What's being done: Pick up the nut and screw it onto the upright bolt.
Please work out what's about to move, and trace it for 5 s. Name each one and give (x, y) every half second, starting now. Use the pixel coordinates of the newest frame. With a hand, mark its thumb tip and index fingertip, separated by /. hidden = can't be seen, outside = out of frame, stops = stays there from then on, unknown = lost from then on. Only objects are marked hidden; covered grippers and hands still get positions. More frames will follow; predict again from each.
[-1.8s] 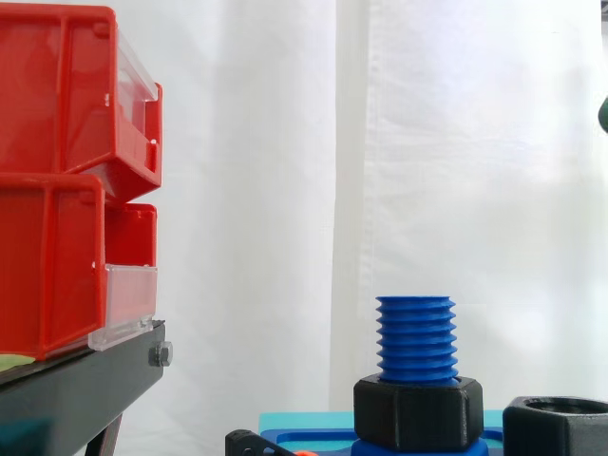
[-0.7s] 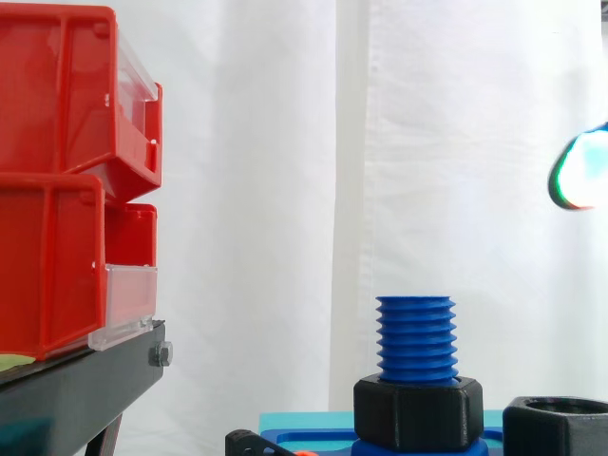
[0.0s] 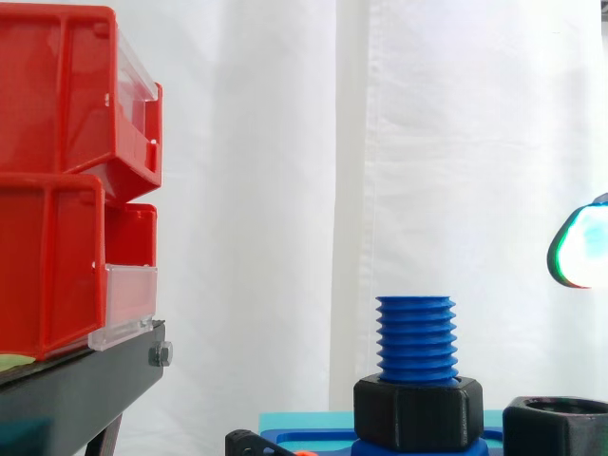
robot hand with glowing fingertips: (606, 233)/(560, 278) (606, 290)/(532, 335) (606, 306)/(506, 342) (606, 336)/(499, 367) (606, 358)/(492, 384) (606, 369)/(485, 390) (606, 382)/(491, 400) (606, 397)/(502, 413) (606, 403)/(503, 414) (606, 410)/(507, 416) (606, 416)/(518, 422)

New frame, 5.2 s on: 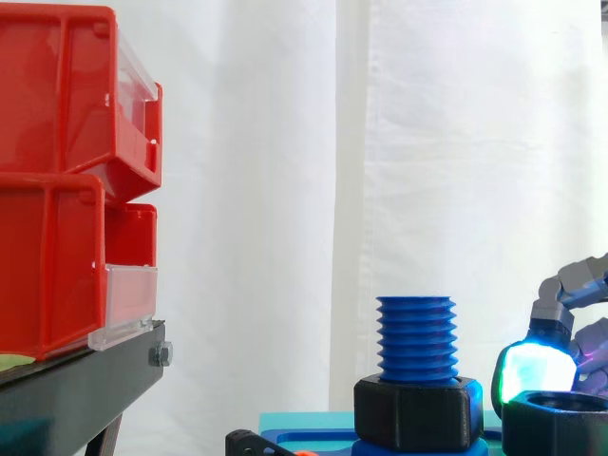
black hex nut: (568, 428) (572, 429) (581, 421) (554, 312) (526, 204) (497, 124) (462, 158) (428, 193) (403, 227) (413, 254) (417, 259)
robot hand with glowing fingertips: (606, 418)/(523, 425) (606, 418)/(530, 427) (606, 408)/(539, 422) (586, 291)/(510, 330) (563, 174)/(481, 239) (539, 88)/(452, 170) (505, 128)/(422, 194) (471, 168)/(392, 218) (444, 206)/(372, 244) (444, 232)/(386, 269) (450, 234)/(390, 272)

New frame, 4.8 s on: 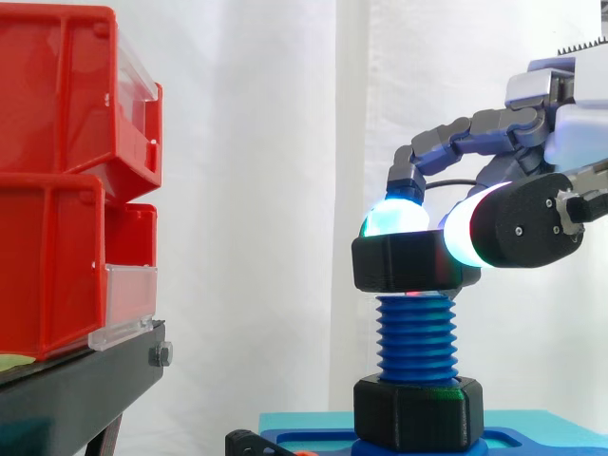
black hex nut: (416, 261) (418, 255) (418, 255) (418, 256) (415, 260) (411, 257) (410, 257) (411, 263) (412, 269) (402, 282) (404, 281)
robot hand with glowing fingertips: (449, 237)/(389, 274) (450, 228)/(391, 269) (449, 226)/(392, 272) (448, 223)/(393, 274) (444, 227)/(390, 280) (439, 222)/(388, 280) (440, 223)/(388, 287) (444, 234)/(388, 300) (445, 241)/(390, 307) (442, 245)/(391, 310) (447, 249)/(399, 323)

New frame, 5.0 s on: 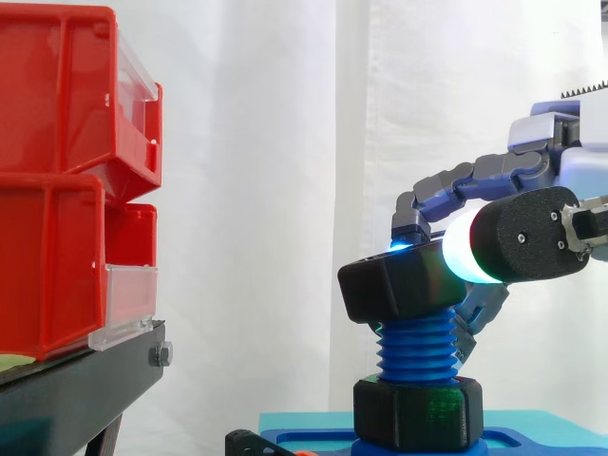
robot hand with glowing fingertips: (447, 249)/(399, 323) (449, 251)/(399, 324) (453, 256)/(400, 328) (459, 261)/(402, 333) (463, 266)/(403, 336) (468, 281)/(387, 342) (474, 297)/(361, 345) (471, 266)/(339, 323) (457, 196)/(311, 290) (443, 124)/(293, 254) (445, 106)/(292, 251)

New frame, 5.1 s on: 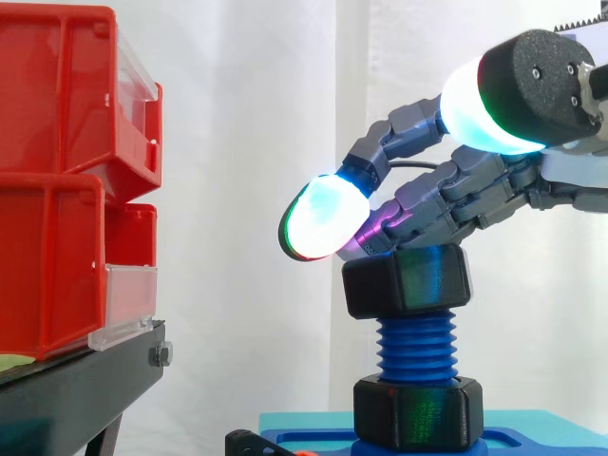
black hex nut: (407, 282) (409, 282) (411, 281) (414, 283) (416, 290) (419, 296) stops
robot hand with glowing fingertips: (447, 105)/(293, 252) (446, 110)/(302, 265) (445, 114)/(311, 278) (444, 122)/(323, 291) (441, 141)/(350, 307) (443, 152)/(374, 313) (451, 152)/(418, 307) (463, 127)/(459, 275) (447, 69)/(392, 221) (427, 22)/(310, 178) (432, 53)/(299, 202)

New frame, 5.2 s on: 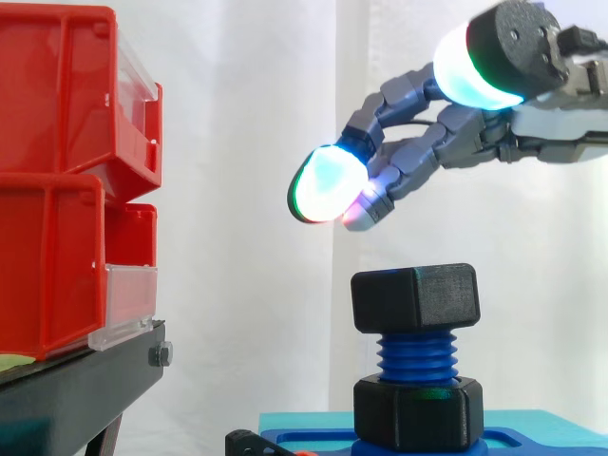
black hex nut: (415, 298) (415, 298) (415, 298) (415, 298) (415, 298) (416, 298) (420, 305) (422, 309) (418, 313) stops
robot hand with glowing fingertips: (439, 66)/(302, 215) (435, 120)/(287, 256) (442, 107)/(283, 256) (450, 103)/(283, 262) (457, 117)/(289, 272) (466, 145)/(296, 277) (471, 188)/(311, 290) (466, 216)/(354, 313) (463, 222)/(417, 322) (455, 180)/(399, 283) (441, 111)/(325, 219)

